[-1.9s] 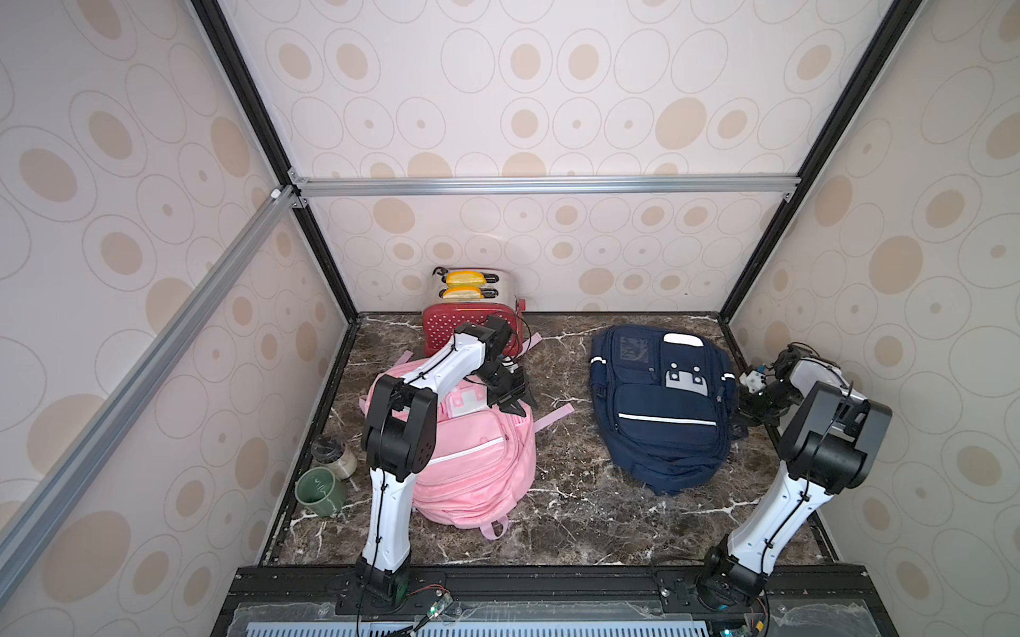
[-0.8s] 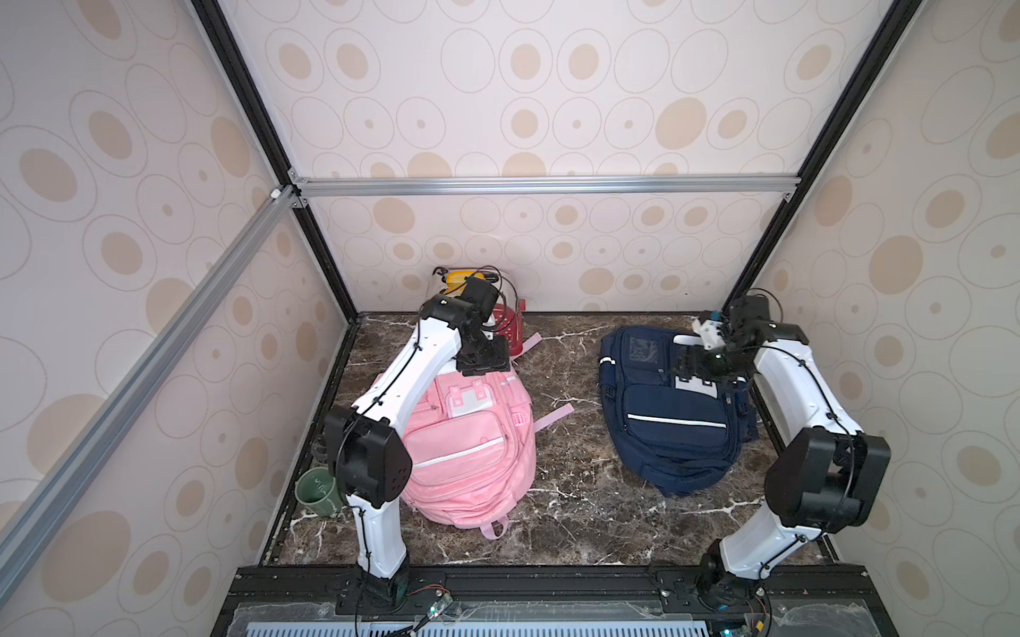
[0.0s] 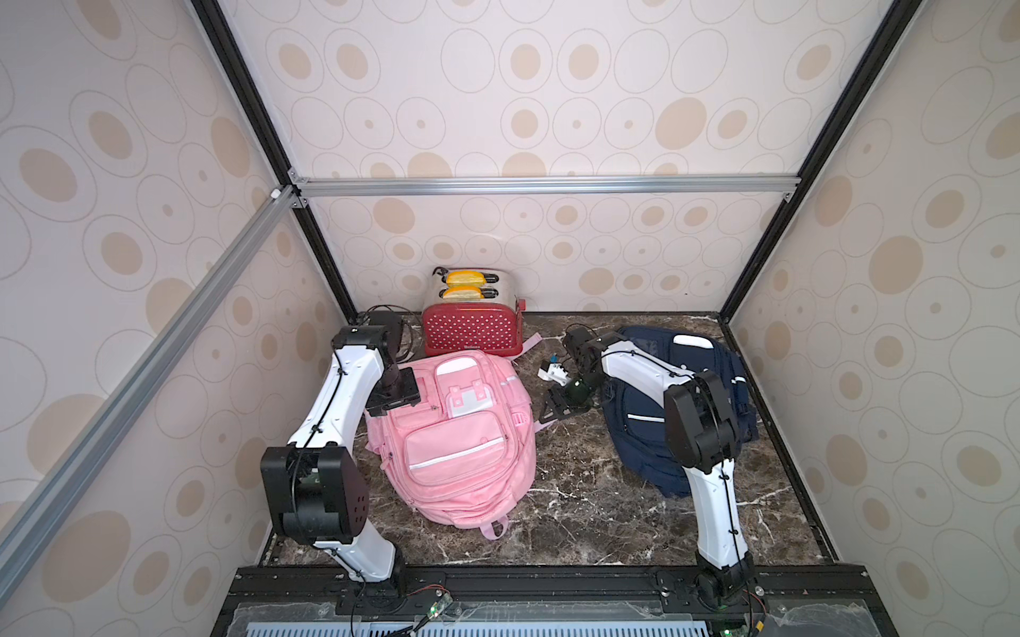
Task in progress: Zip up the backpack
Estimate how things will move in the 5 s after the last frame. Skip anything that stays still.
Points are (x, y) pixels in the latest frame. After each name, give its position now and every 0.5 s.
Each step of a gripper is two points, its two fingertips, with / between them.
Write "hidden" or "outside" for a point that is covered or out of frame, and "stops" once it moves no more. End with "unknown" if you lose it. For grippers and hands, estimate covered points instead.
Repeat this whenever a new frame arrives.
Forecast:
pink backpack: (456, 440) (459, 441) (466, 444) (520, 435) (523, 433) (523, 433) (523, 433) (531, 435) (534, 435) (534, 429) (534, 422)
robot's left gripper: (386, 412)/(411, 404) (385, 419)/(410, 412) (384, 418)/(409, 410) (394, 416)/(418, 407) (428, 412)/(446, 402) (451, 421)/(465, 412) (464, 419)/(465, 418) (471, 418)/(472, 417) (475, 413)/(475, 412) (479, 402)/(480, 401) (485, 395)/(485, 394)
robot's right gripper: (540, 421)/(558, 419) (519, 427)/(538, 423) (532, 433)/(533, 433) (594, 420)/(595, 420) (593, 411)/(607, 409) (582, 405)/(598, 403) (555, 424)/(570, 422) (512, 449)/(526, 446) (497, 468)/(511, 462) (490, 477)/(506, 469) (488, 467)/(506, 459)

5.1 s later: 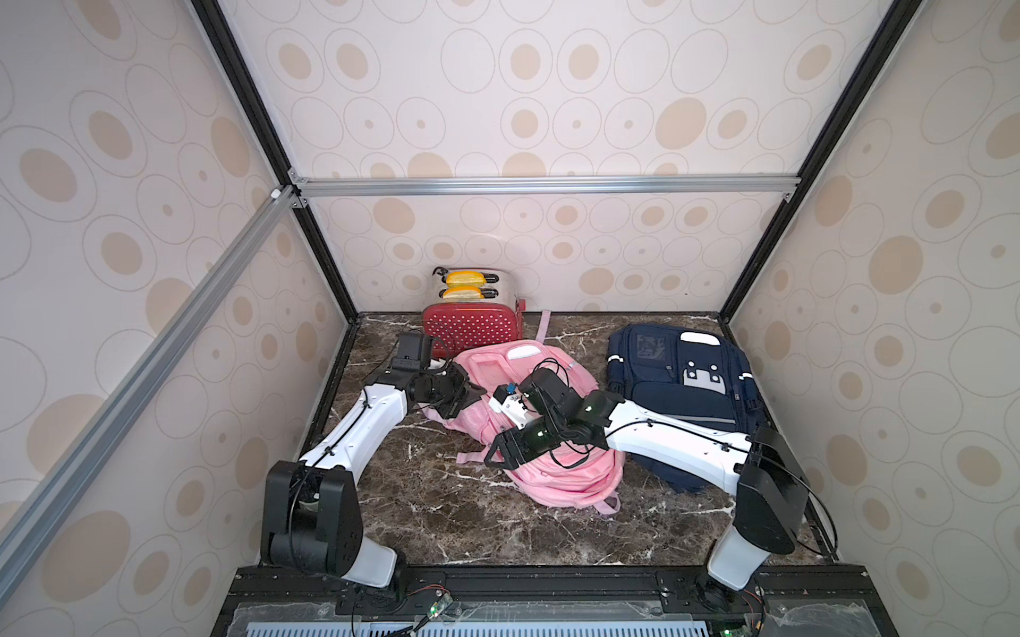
robot's right gripper: (486, 462)/(505, 454) (487, 451)/(510, 444) (500, 437)/(524, 431) (507, 433)/(530, 428) (510, 431)/(533, 427) (515, 427)/(532, 421) (524, 422)/(531, 419) (528, 423)/(529, 422) (520, 423)/(530, 421) (523, 418)/(525, 418) (530, 428)/(532, 427)

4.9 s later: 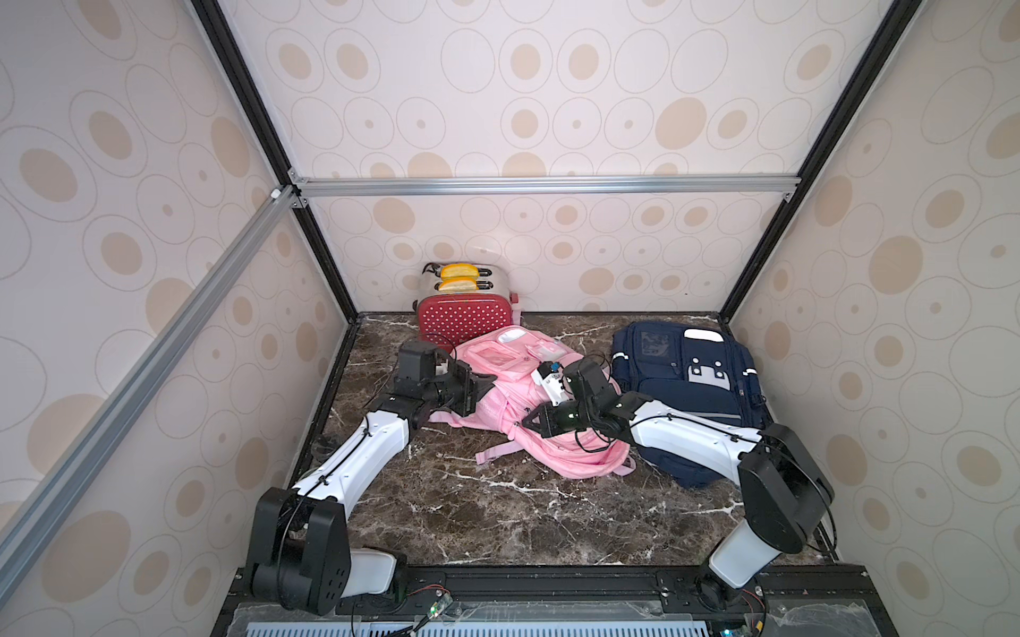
pink backpack: (534, 401) (545, 416) (528, 432) (513, 430) (503, 425) (500, 425) (498, 425) (499, 424) (502, 427) (501, 438) (492, 438)
robot's left gripper: (495, 379)/(495, 378) (495, 412)/(496, 410) (468, 439)/(469, 438) (448, 435)/(449, 434) (433, 430)/(443, 419) (468, 472)/(477, 457) (487, 479)/(496, 463) (498, 483)/(506, 469) (496, 486)/(496, 485) (469, 498)/(470, 497) (449, 486)/(450, 485)
robot's right gripper: (526, 422)/(527, 422) (556, 462)/(558, 462) (583, 500)/(585, 499) (561, 495)/(563, 493) (534, 484)/(535, 483) (530, 482)/(532, 480) (525, 478)/(526, 477) (528, 476)/(529, 475) (539, 490)/(540, 488) (569, 491)/(570, 489) (573, 459)/(574, 457)

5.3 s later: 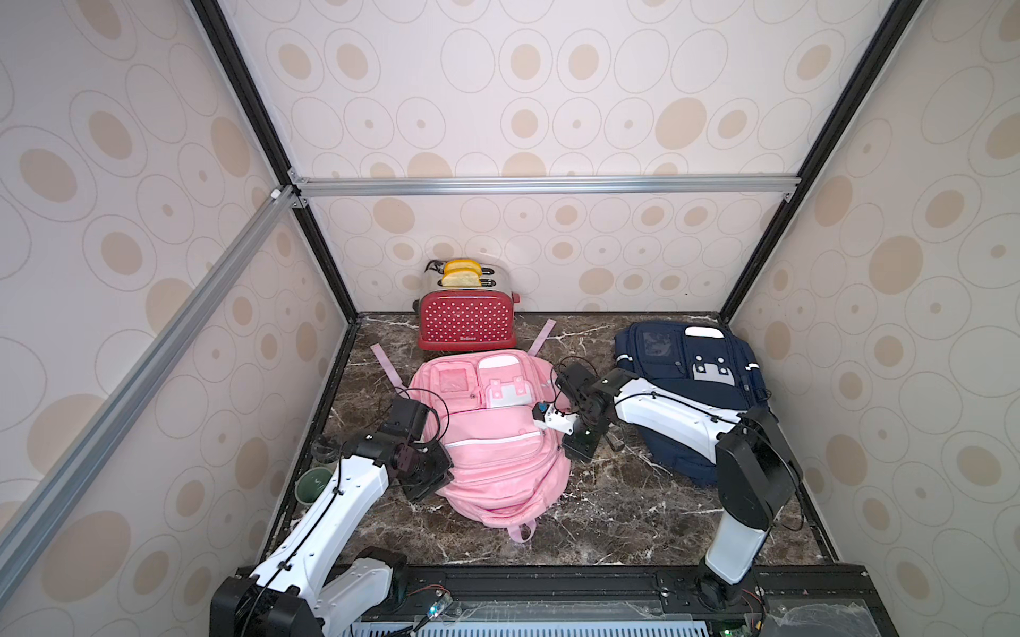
robot's left gripper: (447, 481)/(448, 480) (446, 474)/(446, 473) (452, 489)/(461, 479) (510, 478)/(520, 458) (523, 483)/(530, 461) (526, 491)/(531, 472) (520, 488)/(520, 486) (516, 484)/(517, 483) (501, 500)/(527, 463) (390, 407)/(436, 394) (396, 417)/(420, 412)
robot's right gripper: (572, 455)/(573, 453) (559, 428)/(560, 426) (567, 450)/(568, 449) (554, 452)/(555, 450) (555, 453)/(556, 451) (554, 453)/(555, 452) (561, 462)/(562, 460) (568, 425)/(569, 423) (580, 417)/(593, 402) (548, 446)/(567, 435) (537, 464)/(552, 461)

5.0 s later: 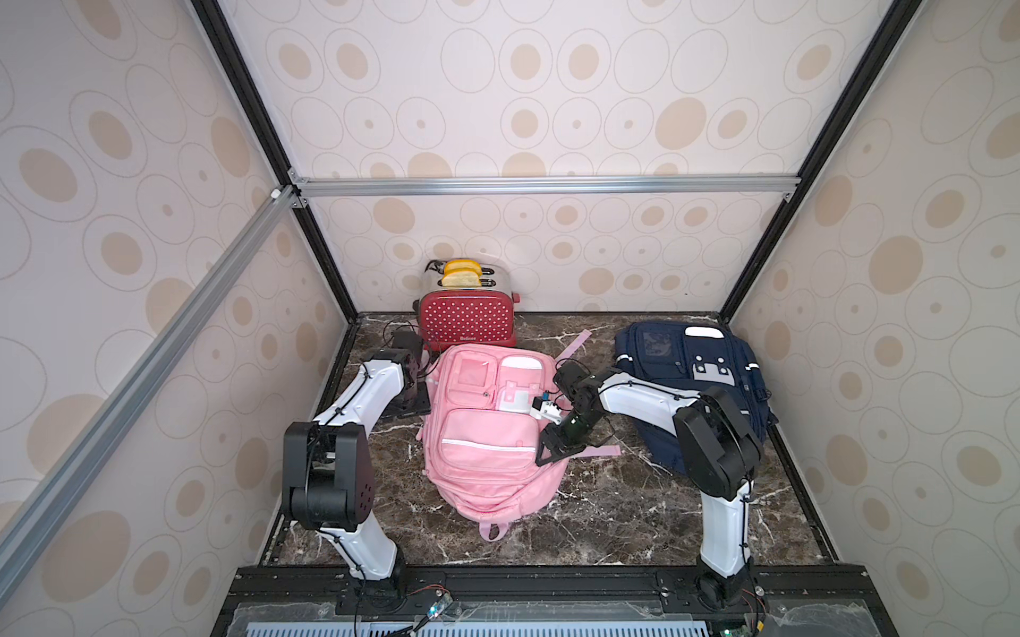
pink backpack: (494, 433) (513, 436) (525, 424) (528, 417) (534, 406) stops
robot's left gripper: (396, 417)/(420, 412) (420, 415)/(440, 410) (439, 414)/(454, 410) (456, 406)/(457, 406) (463, 402)/(464, 402) (463, 422)/(463, 422) (466, 416)/(466, 416) (469, 414)/(470, 414) (474, 421)/(475, 420) (474, 431)/(475, 431) (475, 432)/(475, 432)
robot's right gripper: (537, 464)/(552, 461) (566, 460)/(569, 459) (586, 434)/(588, 433) (588, 430)/(590, 428) (588, 403)/(599, 399) (597, 387)/(622, 383) (530, 472)/(552, 455) (501, 488)/(523, 468) (487, 501)/(510, 476) (486, 485)/(511, 462) (510, 490)/(534, 469)

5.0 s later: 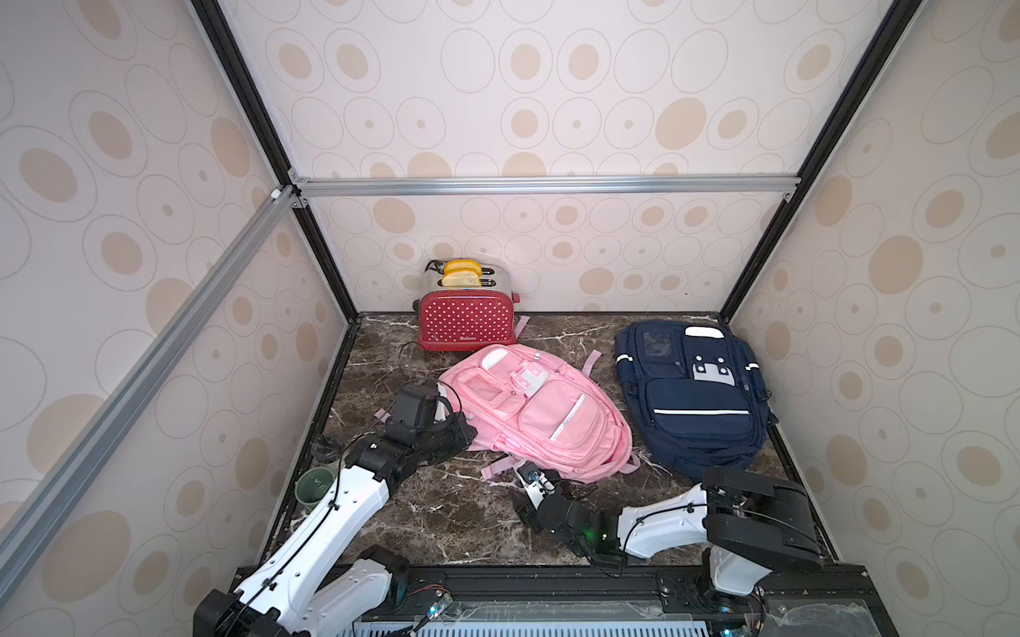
pink backpack: (535, 414) (535, 411) (535, 411) (535, 409) (537, 408) (538, 405) (537, 409) (536, 416) (532, 426) (520, 430) (508, 435)
robot's left gripper: (475, 432)/(475, 432) (475, 433)/(475, 433) (475, 434)/(475, 434) (476, 438)/(477, 438) (477, 440)/(478, 440) (479, 439)/(479, 439) (477, 442)/(478, 442) (475, 452)/(475, 452) (460, 460)/(460, 460) (434, 458)/(434, 457) (422, 458)/(435, 452)
robot's right gripper: (510, 490)/(534, 469) (511, 485)/(535, 463) (502, 477)/(525, 455) (500, 470)/(524, 448) (501, 462)/(526, 442) (508, 448)/(530, 436) (517, 446)/(520, 445) (521, 475)/(523, 473) (530, 501)/(531, 498) (561, 523)/(563, 520) (537, 525)/(538, 522)

